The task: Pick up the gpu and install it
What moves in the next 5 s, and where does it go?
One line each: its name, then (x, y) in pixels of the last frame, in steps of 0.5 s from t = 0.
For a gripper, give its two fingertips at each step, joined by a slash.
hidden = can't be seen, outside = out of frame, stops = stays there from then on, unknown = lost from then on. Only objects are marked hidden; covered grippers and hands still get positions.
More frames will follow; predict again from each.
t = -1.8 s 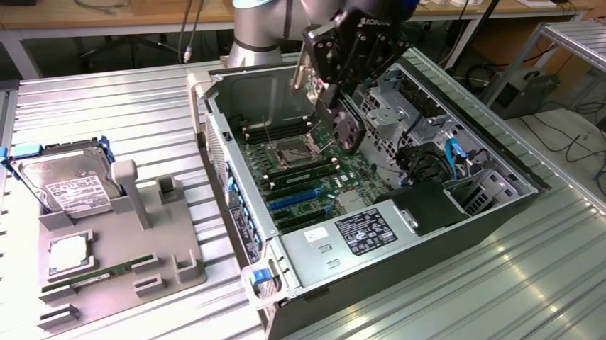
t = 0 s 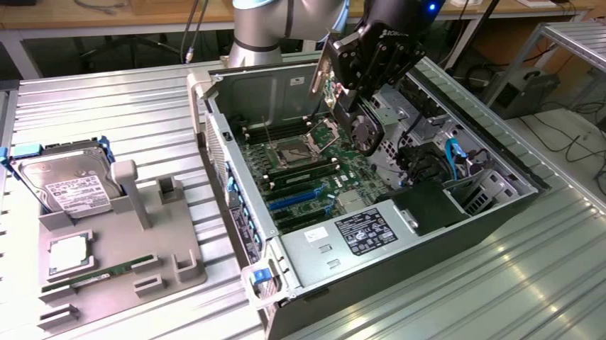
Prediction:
graphics card with black fan: (347, 111) (348, 112) (348, 112) (348, 113) (346, 116) (344, 119) (342, 122) (342, 125) (341, 128) (341, 130) (341, 133)
gripper: (358, 107)/(348, 109) (358, 108)/(348, 109) (358, 108)/(348, 110) (357, 109)/(349, 112) (356, 112)/(349, 116) (355, 117)/(349, 122) (354, 120)/(349, 126) (354, 121)/(351, 128) (353, 122)/(352, 129) (353, 125)/(352, 132) (352, 128)/(353, 135)

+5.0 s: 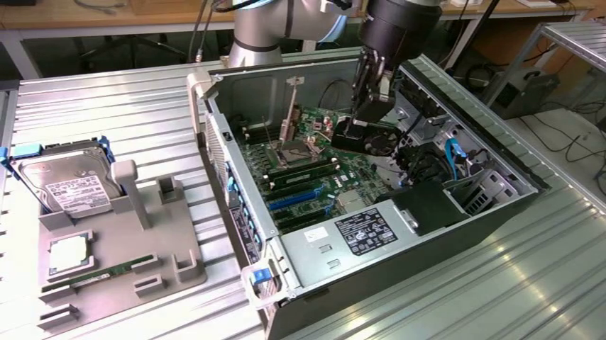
graphics card with black fan: (341, 133) (340, 135) (340, 136) (339, 137) (336, 140) (332, 143) (327, 148) (322, 152) (317, 157) (313, 161) (309, 164)
gripper: (352, 128)/(353, 135) (352, 130)/(354, 138) (351, 131)/(355, 139) (350, 130)/(354, 138) (348, 133)/(353, 141) (341, 139)/(345, 147) (333, 145)/(337, 153) (327, 150)/(331, 158) (323, 154)/(327, 162) (320, 155)/(324, 163) (314, 158)/(319, 166)

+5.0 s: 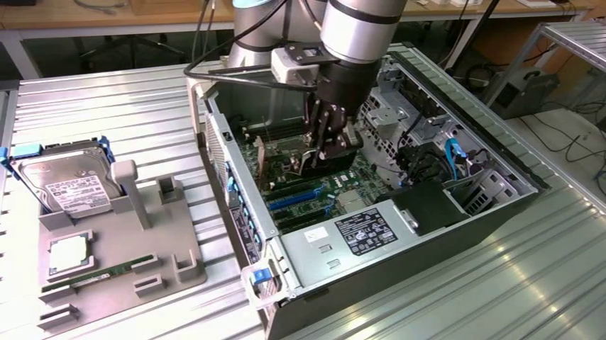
graphics card with black fan: (309, 164) (306, 167) (303, 169) (302, 171) (300, 174) (298, 178) (296, 182) (294, 185) (293, 187) stops
gripper: (314, 158)/(319, 166) (311, 163)/(316, 170) (310, 164)/(314, 172) (308, 167)/(312, 174) (307, 169)/(311, 177) (305, 173)/(309, 181) (302, 176)/(307, 184) (301, 178)/(305, 186) (300, 180)/(304, 187) stops

